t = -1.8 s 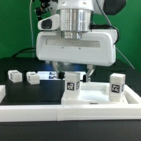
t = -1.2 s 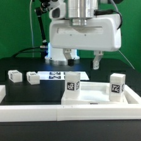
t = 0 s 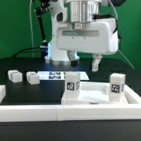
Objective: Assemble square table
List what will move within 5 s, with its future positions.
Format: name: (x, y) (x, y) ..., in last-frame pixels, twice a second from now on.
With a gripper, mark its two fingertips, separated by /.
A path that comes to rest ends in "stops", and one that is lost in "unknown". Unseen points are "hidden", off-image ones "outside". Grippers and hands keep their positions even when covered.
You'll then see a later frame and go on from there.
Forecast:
white square tabletop with attached legs: (94, 92) (94, 92) (94, 92) (94, 92) (94, 92) (94, 92) (95, 92) (96, 92) (97, 92) (90, 92) (90, 91)
gripper: (75, 67)/(92, 70) (79, 68)/(92, 71) (89, 69)/(93, 74) (93, 70)/(93, 76) (96, 78)/(97, 84) (94, 82)/(96, 89) (92, 85)/(94, 89) (93, 86)/(93, 87) (93, 86)/(93, 87) (83, 86)/(83, 87) (79, 86)/(80, 86)

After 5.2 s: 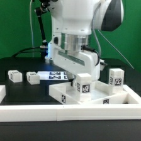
white square tabletop with attached legs: (90, 91) (88, 89) (88, 88) (88, 86) (85, 84) (80, 82) (75, 81) (80, 81) (84, 82) (84, 82) (87, 84)
gripper: (72, 85)/(73, 86) (64, 85)/(66, 86) (62, 85)/(64, 86) (60, 85)/(62, 86) (57, 86)/(59, 85) (59, 86)/(60, 85) (58, 85)/(59, 85) (76, 88)/(77, 88) (76, 89)/(77, 89) (86, 91)/(86, 90) (85, 92)/(84, 91)

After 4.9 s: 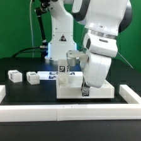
white square tabletop with attached legs: (85, 83) (95, 87) (100, 89) stops
gripper: (85, 92)/(84, 91) (97, 96)/(96, 95) (103, 100)/(102, 99) (102, 96)/(98, 87) (75, 66)/(76, 60) (58, 62)/(62, 56) (44, 63)/(56, 60) (39, 62)/(55, 60) (27, 64)/(45, 61) (20, 67)/(38, 64) (20, 72)/(38, 70)

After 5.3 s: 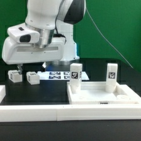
white table leg with tags: (33, 78) (33, 78) (33, 78) (33, 78) (32, 78) (32, 78) (31, 76) (32, 72) (32, 67) (33, 64) (36, 61)
gripper: (22, 74)/(40, 72) (23, 77)/(41, 75) (22, 79)/(39, 76) (21, 80)/(38, 78) (21, 80)/(38, 78) (24, 80)/(36, 79) (26, 80)/(35, 79) (29, 70)/(38, 69) (27, 66)/(36, 65) (27, 58)/(37, 57) (25, 58)/(35, 58)

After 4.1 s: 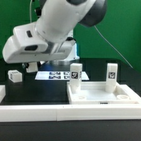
white table leg with tags: (32, 66) (34, 63) (36, 60) (36, 59) (42, 62) (54, 65) (63, 66) (54, 65) (77, 67) (89, 69) (97, 70)
gripper: (27, 67)/(36, 66) (27, 57)/(37, 57) (28, 57)/(38, 57) (29, 51)/(40, 52) (37, 55)/(47, 55) (50, 58)/(60, 58) (56, 58)/(66, 59) (48, 55)/(58, 57) (77, 57)/(87, 58) (80, 58)/(90, 59) (104, 62)/(113, 62)

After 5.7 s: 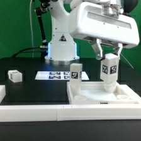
white table leg with tags: (110, 71) (111, 73) (111, 75) (117, 76) (122, 77) (122, 79) (124, 80) (124, 80) (123, 82) (123, 83) (123, 83)
gripper: (103, 59)/(113, 61) (97, 60)/(107, 62) (107, 62)/(115, 65) (116, 62)/(124, 65) (118, 63)/(126, 66) (117, 67)/(125, 69) (119, 67)/(127, 69) (119, 67)/(127, 69) (119, 70)/(126, 72) (118, 71)/(126, 73) (118, 71)/(126, 73)

